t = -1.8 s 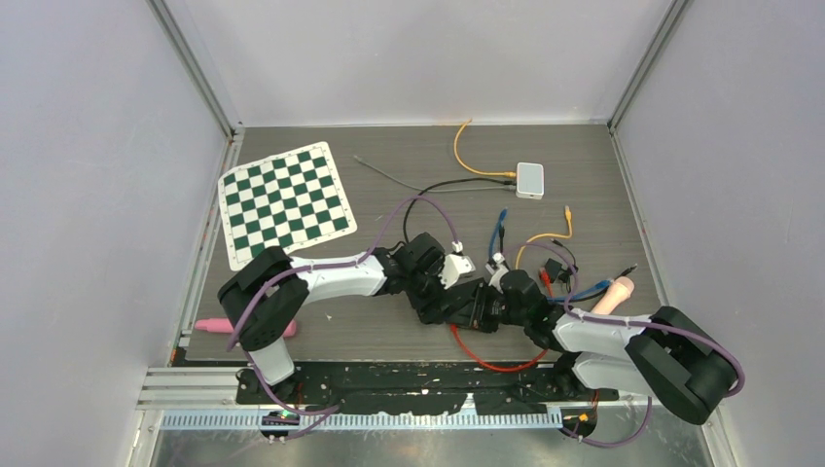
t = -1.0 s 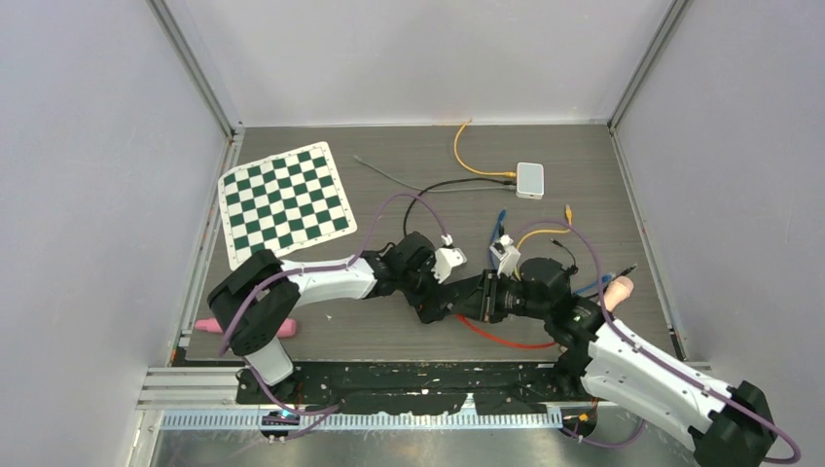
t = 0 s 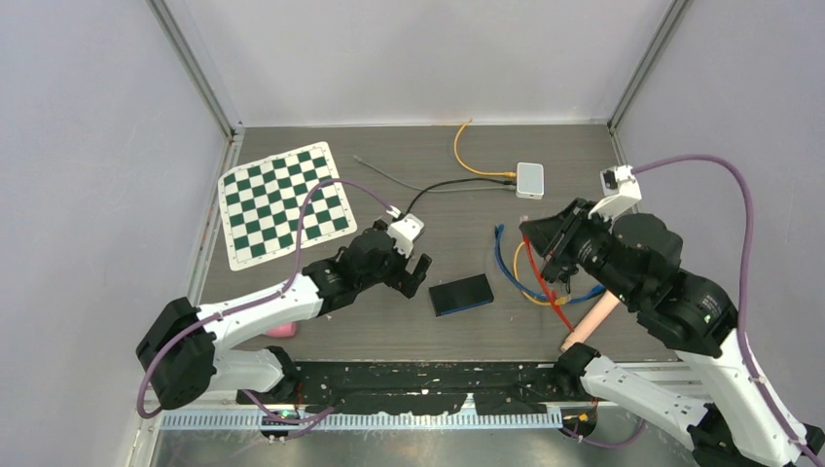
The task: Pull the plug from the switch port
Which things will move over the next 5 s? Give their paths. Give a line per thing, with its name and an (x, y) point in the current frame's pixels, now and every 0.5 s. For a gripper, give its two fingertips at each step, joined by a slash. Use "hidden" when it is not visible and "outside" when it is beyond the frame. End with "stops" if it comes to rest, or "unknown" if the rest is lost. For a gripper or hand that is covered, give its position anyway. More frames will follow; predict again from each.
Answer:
black network switch: (462, 294) (462, 294) (462, 294) (462, 294) (462, 294) (462, 294) (462, 294) (464, 293) (475, 292) (490, 292) (492, 292)
red ethernet cable: (549, 294) (566, 304) (593, 294) (578, 273) (549, 272) (550, 283) stops
blue ethernet cable: (540, 285) (540, 291) (540, 294) (540, 294) (542, 295) (545, 295) (546, 295) (548, 295) (551, 295) (561, 295) (565, 295)
robot's left gripper: (395, 251)/(425, 275) (391, 253)/(421, 277) (389, 255)/(419, 278) (385, 257)/(415, 280) (370, 259)/(403, 280) (363, 258)/(396, 278) (341, 267)/(379, 277) (311, 281)/(349, 282) (310, 286)/(349, 287) stops
robot's right gripper: (520, 225)/(524, 225) (506, 230)/(511, 230) (537, 221)/(542, 221) (525, 196)/(528, 197) (504, 212)/(508, 213) (499, 206)/(521, 213) (428, 266)/(448, 263) (409, 307)/(426, 300) (418, 280)/(437, 276) (439, 271)/(458, 270) (443, 267)/(462, 265)

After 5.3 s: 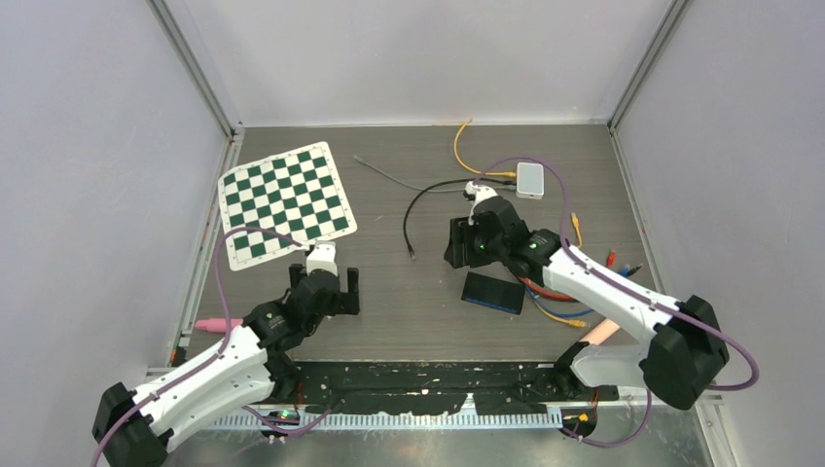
small white network switch: (530, 181) (530, 181) (530, 181) (530, 181) (530, 181) (512, 193) (493, 206) stops
short yellow ethernet cable: (473, 157) (473, 157) (473, 157) (473, 157) (473, 157) (461, 160) (448, 163) stops
black ethernet cable: (440, 197) (440, 197) (440, 197) (440, 197) (440, 197) (427, 216) (415, 235) (405, 230) stops
grey ethernet cable: (431, 184) (431, 184) (431, 184) (431, 184) (431, 184) (415, 192) (399, 200) (393, 194) stops
robot's left gripper: (318, 287)/(356, 290) (319, 286)/(357, 288) (318, 287)/(356, 289) (317, 287)/(355, 289) (313, 279)/(351, 280) (312, 281)/(351, 282) (310, 280)/(349, 281) (307, 277)/(346, 278) (329, 237)/(365, 242) (329, 259)/(364, 264) (328, 262)/(363, 266)
robot's right gripper: (445, 258)/(465, 254) (436, 290)/(453, 286) (451, 303)/(467, 298) (421, 252)/(446, 247) (395, 261)/(411, 256) (402, 280)/(403, 279) (406, 332)/(408, 329) (406, 284)/(430, 271) (460, 224)/(489, 228) (482, 197)/(509, 204) (480, 208)/(506, 212)

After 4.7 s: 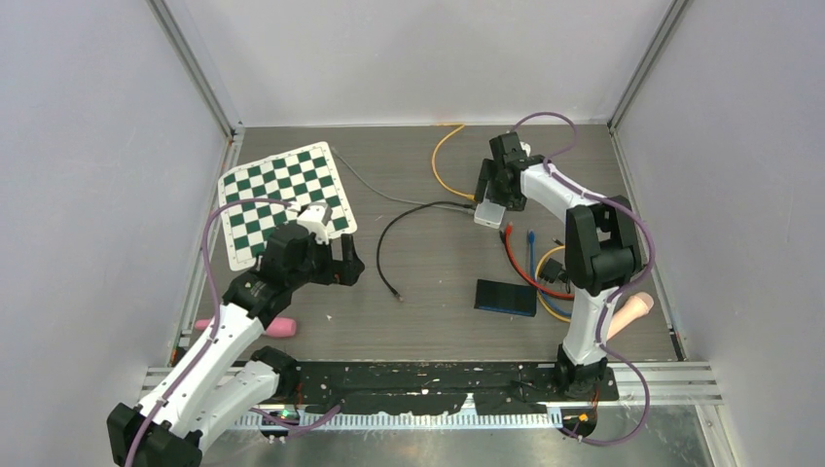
small white network switch: (490, 209) (490, 209) (490, 209) (489, 206) (488, 206) (487, 204) (485, 199) (485, 210) (476, 214) stops
black ethernet cable: (405, 230) (405, 230) (405, 230) (404, 227) (404, 227) (402, 227) (395, 230) (399, 256) (389, 243) (384, 233) (384, 233)
grey ethernet cable: (393, 194) (393, 194) (393, 193) (392, 192) (392, 192) (392, 192) (391, 192) (390, 206) (378, 209) stops
robot's left gripper: (328, 260)/(363, 264) (327, 262)/(362, 267) (326, 264)/(362, 268) (326, 267)/(362, 271) (326, 268)/(361, 272) (326, 268)/(362, 271) (322, 267)/(357, 270) (313, 239)/(351, 245) (315, 232)/(353, 240) (319, 237)/(356, 246) (319, 243)/(356, 251)
robot's right gripper: (481, 202)/(507, 208) (478, 206)/(505, 210) (478, 203)/(505, 209) (477, 202)/(501, 207) (475, 201)/(501, 207) (475, 202)/(500, 208) (469, 197)/(494, 200) (475, 211)/(500, 209) (478, 217)/(492, 212) (469, 202)/(494, 205) (416, 146)/(437, 150)

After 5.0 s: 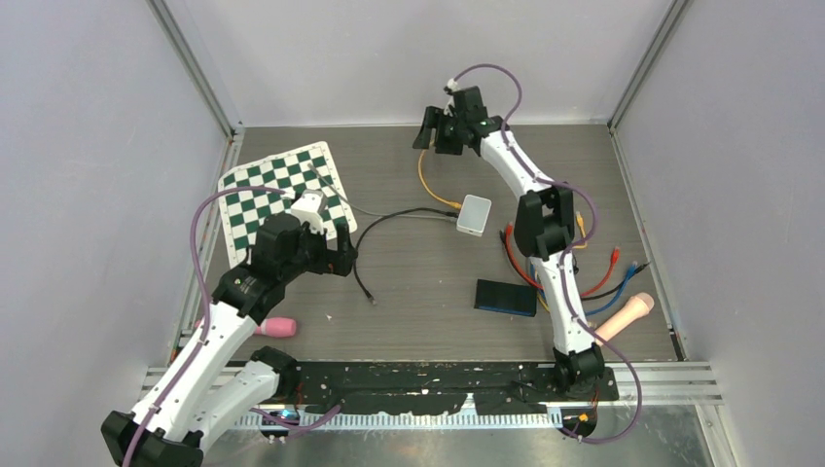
small white network switch: (473, 214) (472, 214) (468, 209) (476, 218) (472, 236) (461, 263) (458, 273) (455, 272) (455, 272) (450, 270) (431, 260)
short yellow ethernet cable: (434, 164) (432, 166) (423, 172) (421, 191) (407, 221) (389, 274) (381, 299) (379, 303) (379, 304) (377, 309) (373, 318)
black ethernet cable: (384, 233) (384, 233) (382, 232) (387, 250) (392, 297) (417, 361) (427, 382) stops
grey ethernet cable: (374, 208) (373, 208) (370, 207) (380, 219) (382, 243) (389, 303) (378, 330) stops
robot's left gripper: (319, 244)/(356, 251) (319, 246)/(356, 254) (318, 248)/(355, 255) (317, 248)/(354, 255) (307, 248)/(346, 253) (294, 250)/(334, 252) (292, 251)/(333, 252) (338, 252)/(371, 260) (355, 271)/(384, 280) (356, 287)/(385, 297) (359, 305)/(387, 312)
robot's right gripper: (413, 147)/(434, 151) (403, 165)/(415, 169) (401, 157)/(402, 157) (399, 160)/(400, 160) (389, 227)/(390, 227) (386, 296)/(386, 295) (395, 313)/(398, 299) (459, 279)/(478, 277) (456, 279)/(475, 282) (451, 287)/(469, 290) (436, 277)/(454, 276)

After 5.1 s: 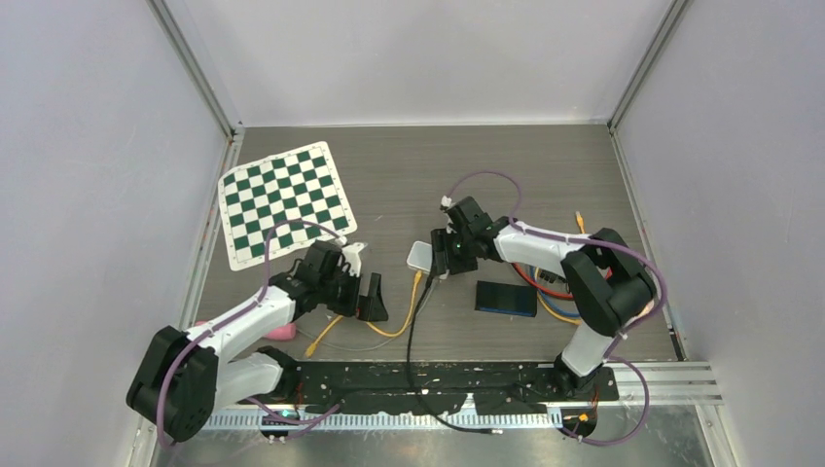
small white network switch: (428, 258) (404, 257) (404, 257) (405, 255) (405, 255) (406, 255) (410, 255) (411, 254) (411, 255) (407, 262) (390, 281)
short yellow ethernet cable: (373, 320) (346, 322) (344, 324) (344, 324) (347, 330) (353, 324) (373, 324) (381, 330) (383, 332) (381, 335) (376, 353)
black ethernet cable: (428, 375) (429, 363) (429, 362) (429, 362) (429, 362) (435, 361) (456, 359) (460, 356) (460, 356) (459, 358) (458, 366)
grey ethernet cable: (375, 335) (356, 338) (358, 338) (358, 338) (359, 338) (365, 343) (381, 347) (384, 348) (384, 349) (383, 352) (378, 365)
pink tapered stick: (247, 329) hidden (232, 350) (232, 350) (232, 350) (232, 350) hidden (232, 350) stops
robot's left gripper: (360, 308)/(387, 316) (370, 318)/(395, 324) (335, 291)/(369, 294) (335, 302)/(367, 306) (358, 326)/(385, 333) (381, 339)/(405, 347) (413, 340)/(436, 348) (389, 307)/(418, 321) (358, 275)/(390, 279) (381, 262)/(409, 266) (367, 293)/(394, 296)
robot's right gripper: (431, 274)/(449, 272) (408, 277)/(424, 272) (422, 270)/(440, 265) (426, 300)/(442, 299) (423, 301)/(439, 301) (423, 301)/(439, 301) (426, 301)/(442, 300) (431, 288)/(448, 288) (420, 234)/(438, 235) (408, 258)/(424, 257) (392, 280)/(406, 276)

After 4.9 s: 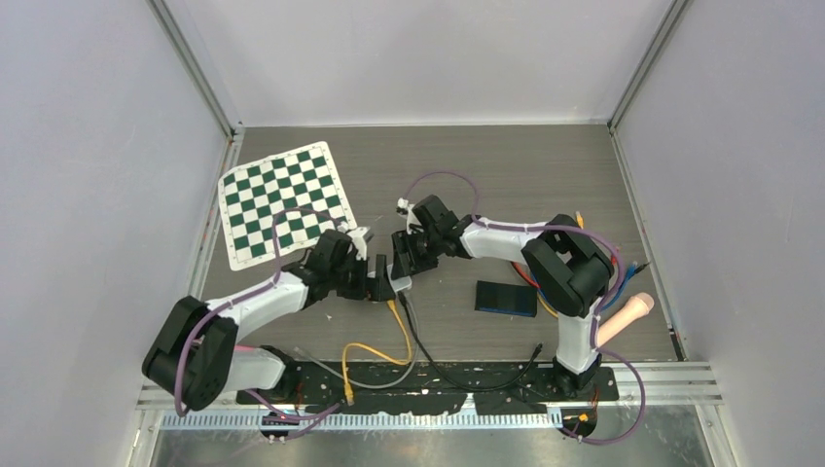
robot's left gripper: (368, 292)/(395, 295) (351, 270)/(383, 281) (357, 266)/(383, 289) (361, 272)/(381, 300) (367, 277)/(382, 300) stops
robot's right gripper: (392, 278)/(407, 275) (409, 276)/(426, 272) (422, 288)/(439, 285) (419, 290)/(436, 288) (413, 291)/(428, 291) (407, 291)/(415, 293) (404, 293)/(409, 294) stops

